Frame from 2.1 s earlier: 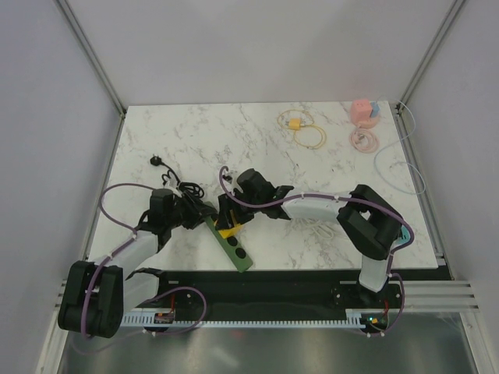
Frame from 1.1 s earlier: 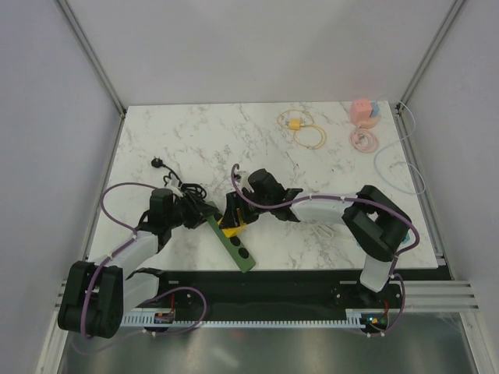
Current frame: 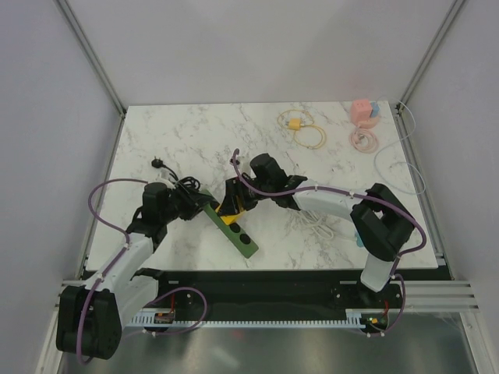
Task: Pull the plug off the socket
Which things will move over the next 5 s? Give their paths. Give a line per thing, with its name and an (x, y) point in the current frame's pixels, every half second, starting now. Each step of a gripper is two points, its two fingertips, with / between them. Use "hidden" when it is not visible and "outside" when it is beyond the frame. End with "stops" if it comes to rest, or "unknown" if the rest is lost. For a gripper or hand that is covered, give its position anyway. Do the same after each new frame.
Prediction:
green power strip: (227, 223) (224, 223) (224, 220) (221, 221) (218, 230) (217, 237) stops
yellow cube plug: (229, 213) (227, 214) (227, 211) (233, 202) (251, 176) (266, 149) (272, 137) (273, 136) (277, 143) (279, 146) (279, 146)
robot's left gripper: (206, 203)/(210, 198) (202, 201)/(206, 196) (203, 200)/(208, 195) (202, 199)/(206, 194) (195, 216)/(200, 211) (199, 217)/(204, 212) (202, 217)/(207, 213) (204, 214)/(209, 210) (202, 212)/(207, 208) stops
robot's right gripper: (220, 211)/(231, 207) (216, 212)/(228, 205) (218, 209)/(229, 205) (219, 207)/(231, 200) (242, 175)/(255, 173) (261, 145)/(276, 146) (265, 130)/(277, 133) (266, 128)/(286, 131) (268, 145)/(290, 144) (224, 234)/(236, 222) (205, 241)/(218, 228)

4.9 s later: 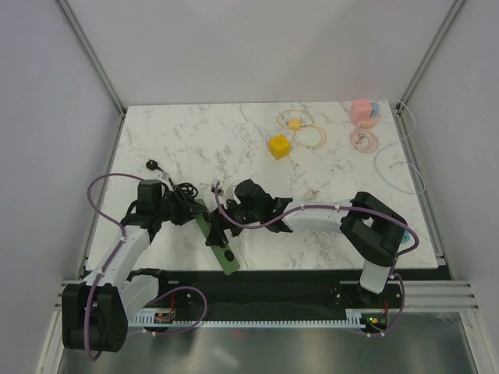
green power strip: (215, 237) (215, 235) (205, 225) (192, 212) stops
teal power strip: (383, 236) (383, 236) (383, 236) (383, 236) (383, 236) (383, 236) (383, 236) (383, 236) (383, 236) (340, 230) (305, 224)
black cube plug: hidden hidden (388, 230) (388, 230) (388, 230) hidden (388, 230) (388, 230) (388, 230) (343, 224) (307, 217)
robot's left gripper: (200, 212)/(205, 208) (201, 212)/(206, 208) (178, 205)/(195, 190) (148, 189)/(167, 171) (153, 187)/(173, 173) (194, 195)/(208, 189) (264, 236)/(279, 235) (294, 231)/(311, 225) (304, 223)/(308, 221) (263, 215)/(263, 215) (217, 209)/(218, 209)
robot's right gripper: (207, 243)/(219, 229) (210, 236)/(221, 226) (197, 228)/(207, 221) (184, 209)/(195, 204) (192, 211)/(213, 201) (259, 177)/(285, 176) (324, 182)/(353, 191) (335, 181)/(364, 189) (331, 182)/(361, 188) (312, 194)/(340, 194) (290, 208)/(317, 203)

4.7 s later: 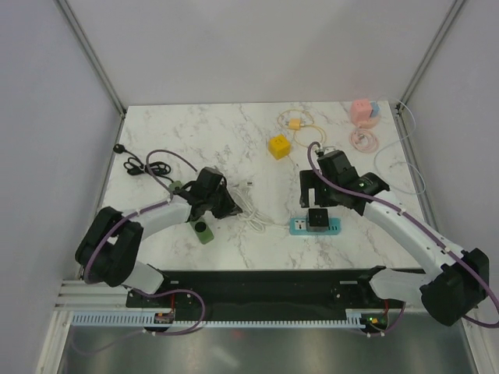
teal power strip: (315, 226) (297, 223) (290, 221) stops
black cube plug: (317, 219) (299, 216) (291, 214) (291, 215) (291, 215) (291, 215) (290, 214) (290, 213) (291, 213) (292, 214) hidden
robot's left gripper: (239, 211)/(239, 211) (206, 210)/(219, 201) (224, 197)/(230, 194) (270, 222)/(270, 222) (275, 225)/(275, 225) (275, 225)/(275, 225) (276, 223)/(276, 223) (279, 222)/(279, 222) stops
robot's right gripper: (301, 201)/(327, 199) (290, 205)/(316, 200) (287, 200)/(313, 195) (287, 206)/(314, 201) (277, 215)/(303, 209) (281, 221)/(305, 217) (281, 217)/(300, 214) (281, 217)/(300, 214) (282, 218)/(300, 215) stops

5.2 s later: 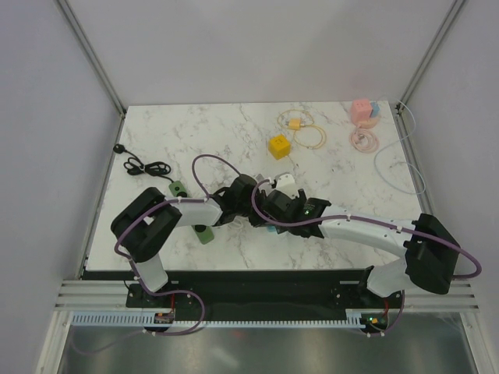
teal power strip: (291, 222) (292, 221) (292, 221) (291, 221) (291, 221) (292, 221) (292, 221) (276, 224) (266, 229) stops
black cube plug: hidden (292, 209) (303, 185) (307, 164) (302, 157) stops
robot's left gripper: (281, 224)/(281, 224) (283, 224)/(283, 224) (271, 226)/(271, 226) (260, 221)/(260, 221) (236, 234)/(237, 234) (223, 249)/(229, 247) (223, 252)/(231, 248) (238, 227)/(250, 225) (246, 204)/(258, 202) (248, 216)/(259, 215) (249, 211)/(260, 211)
robot's right gripper: (282, 222)/(300, 215) (278, 213)/(296, 210) (297, 195)/(315, 195) (303, 163)/(316, 170) (295, 153)/(307, 160) (300, 155)/(320, 163) (308, 207)/(329, 214) (295, 220)/(303, 221) (285, 200)/(300, 205) (336, 132)/(356, 141) (341, 134)/(361, 140)

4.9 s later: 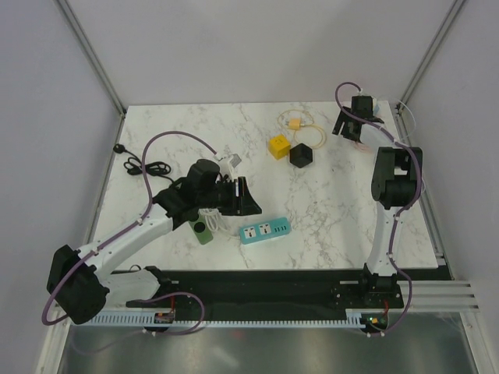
pink cube plug: hidden (361, 109) (359, 119) (341, 163) (323, 186) (316, 194) (317, 194) (320, 193) stops
pink round socket: hidden hidden (363, 131) (345, 171) (328, 194) (322, 201) (323, 201) (325, 200) stops
small blue charger: (374, 109) hidden hidden hidden hidden hidden (329, 189) hidden hidden (335, 187) (336, 188)
robot's left gripper: (250, 210)/(261, 211) (247, 213)/(258, 214) (245, 217)/(256, 217) (247, 216)/(258, 217) (250, 215)/(263, 216) (270, 214)/(286, 219) (297, 201)/(313, 215) (310, 187)/(324, 205) (310, 186)/(323, 204) (314, 184)/(326, 203) (319, 187)/(328, 205)
robot's right gripper: (339, 133)/(359, 139) (346, 138)/(363, 143) (351, 147)/(355, 149) (339, 196)/(344, 198) (311, 232)/(329, 236) (321, 198)/(343, 206) (326, 187)/(349, 195) (327, 187)/(350, 194) (329, 188)/(353, 195) (334, 185)/(359, 193) (337, 188)/(362, 196)

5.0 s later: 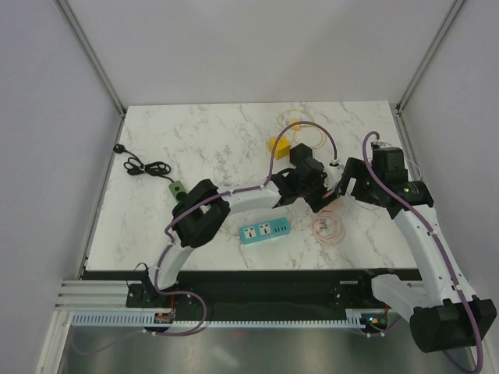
pink cube plug: (324, 193) (322, 195) (320, 197) (317, 199) (317, 197) (318, 196) (318, 196) (317, 200) (315, 198) (322, 188) (291, 174)
pink round socket: (327, 200) (326, 202) (324, 203) (321, 206) (321, 205) (322, 205) (323, 205) (323, 208) (322, 207) (327, 211) (327, 212)
small blue charger: (336, 188) (334, 189) (331, 190) (326, 191) (327, 190) (328, 190) (329, 191) (330, 194) (327, 193) (333, 201) (330, 200)
robot's left gripper: (318, 187)/(328, 205) (320, 189)/(328, 204) (313, 191)/(322, 203) (309, 196)/(319, 206) (309, 194)/(319, 204) (311, 196)/(321, 205) (311, 196)/(322, 205) (312, 200)/(323, 209) (310, 199)/(321, 206) (312, 194)/(325, 202) (290, 170)/(304, 175)
robot's right gripper: (337, 188)/(363, 196) (337, 195)/(362, 202) (327, 213)/(346, 222) (330, 204)/(340, 213) (330, 202)/(339, 212) (328, 201)/(336, 210) (330, 201)/(334, 207) (332, 205)/(336, 210) (332, 204)/(337, 210) (335, 211)/(340, 216) (335, 210)/(340, 215)

